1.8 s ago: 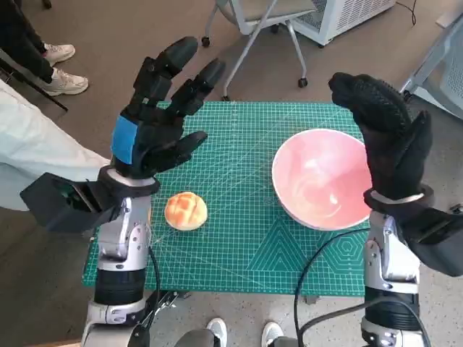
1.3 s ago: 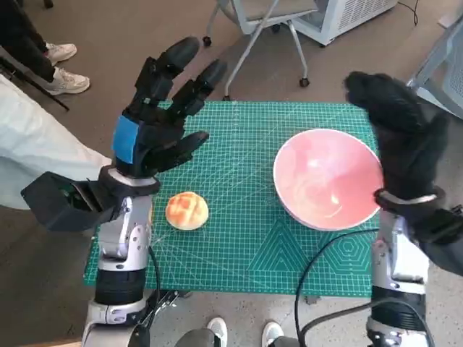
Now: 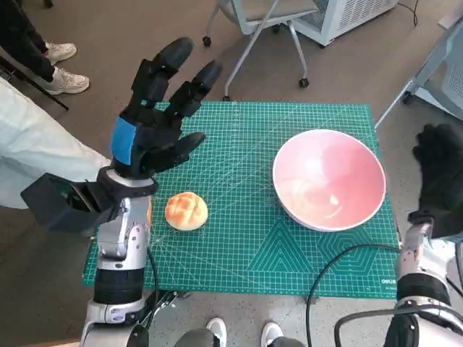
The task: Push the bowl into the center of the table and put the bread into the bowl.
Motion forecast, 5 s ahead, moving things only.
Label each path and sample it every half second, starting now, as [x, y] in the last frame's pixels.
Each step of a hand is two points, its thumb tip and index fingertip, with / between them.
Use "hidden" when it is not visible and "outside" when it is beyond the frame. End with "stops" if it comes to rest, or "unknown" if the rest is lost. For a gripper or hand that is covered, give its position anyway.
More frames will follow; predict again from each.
pink bowl: [328, 180] [327, 179] [312, 173] [288, 173] [274, 173] [262, 173] [252, 173] stops
hand on the left: [203, 137]/[218, 64] [202, 138]/[219, 65] [194, 141]/[209, 67] [187, 143]/[202, 68] [184, 146]/[197, 70] [181, 148]/[193, 72] [181, 151]/[190, 73] [191, 151]/[197, 69] [200, 150]/[206, 67] [187, 153]/[192, 62] [141, 154]/[139, 55]
hand on the right: [462, 141]/[443, 128] [437, 151]/[405, 141] [404, 139]/[373, 132] [379, 129]/[347, 123] [366, 120]/[334, 116] [357, 112]/[325, 109] [356, 100]/[321, 95] [383, 80]/[334, 61] [390, 97]/[313, 63] [381, 107]/[298, 72] [379, 107]/[299, 72]

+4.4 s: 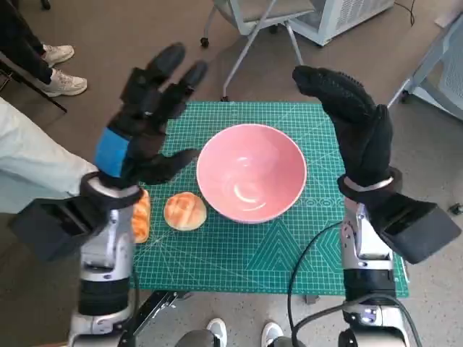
hand on the left: [196, 153]/[203, 64] [149, 153]/[148, 54] [109, 170]/[122, 86] [89, 192]/[119, 127] [81, 205]/[127, 159] [88, 213]/[140, 179] [102, 218]/[155, 187] [115, 225]/[166, 196] [121, 229]/[171, 200] [124, 233]/[174, 203] [125, 232]/[172, 204]
hand on the right: [382, 107]/[298, 72] [379, 107]/[299, 72] [378, 108]/[298, 73] [373, 109]/[295, 76] [371, 109]/[293, 78] [371, 108]/[294, 78] [372, 110]/[296, 79] [374, 112]/[298, 83] [377, 114]/[300, 83] [379, 116]/[302, 84] [380, 118]/[303, 87]

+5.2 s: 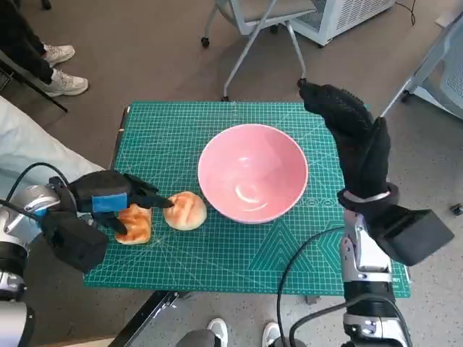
hand on the left: [125, 232]/[171, 204] [121, 229]/[167, 205] [117, 224]/[164, 202] [113, 222]/[161, 200] [107, 226]/[155, 206] [98, 229]/[151, 207] [102, 229]/[154, 205] [108, 228]/[160, 205] [112, 226]/[164, 204] [115, 225]/[168, 202] [118, 223]/[159, 210]

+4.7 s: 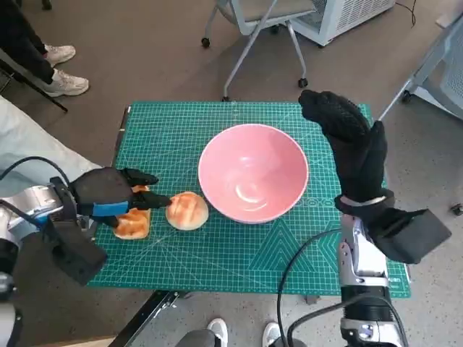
oblong striped bread loaf: [133, 211] [133, 210] [130, 209] [129, 208] [128, 208] [124, 213] stops
hand on the left: [116, 224]/[169, 202] [118, 222]/[154, 213] [116, 218]/[149, 213] [116, 218]/[148, 213] [116, 219]/[147, 213] [116, 209]/[141, 206] [118, 198]/[137, 198] [107, 206]/[139, 196] [94, 219]/[143, 194] [97, 222]/[147, 196] [99, 226]/[151, 197]

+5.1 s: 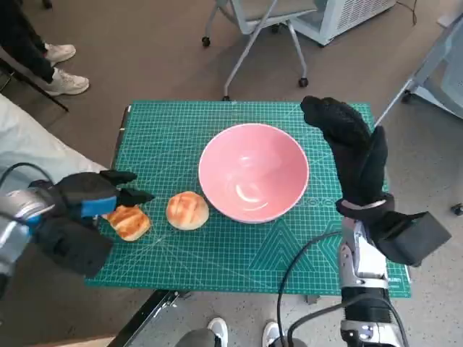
oblong striped bread loaf: [123, 215] [122, 215] [125, 214] [129, 208] [125, 182] [127, 148] [166, 116] [242, 126] [266, 150] [257, 158] [251, 182]
hand on the left: [100, 226]/[152, 197] [107, 229]/[156, 199] [112, 226]/[159, 195] [118, 223]/[154, 203] [115, 198]/[151, 180] [114, 171]/[155, 146] [148, 139]/[195, 115] [221, 144]/[269, 133] [250, 161]/[296, 156] [242, 168]/[287, 153] [235, 176]/[294, 145]
hand on the right: [380, 128]/[306, 101] [382, 129]/[308, 102] [384, 131]/[309, 103] [384, 131]/[310, 104] [383, 132]/[310, 104] [383, 133]/[311, 105] [383, 133]/[311, 106] [389, 138]/[314, 110] [399, 138]/[323, 107] [403, 142]/[328, 109] [401, 140]/[327, 109]

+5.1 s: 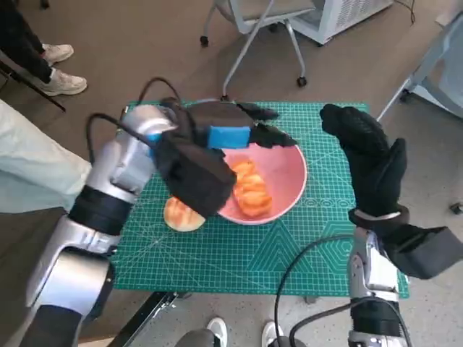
hand on the left: [234, 177]/[295, 143] [198, 180]/[263, 124] [167, 194]/[224, 129] [161, 208]/[198, 139] [166, 215]/[190, 146] [171, 219]/[191, 153] [177, 224]/[194, 161] [182, 232]/[197, 171] [183, 232]/[194, 173] [184, 231]/[192, 175] [187, 233]/[195, 181]

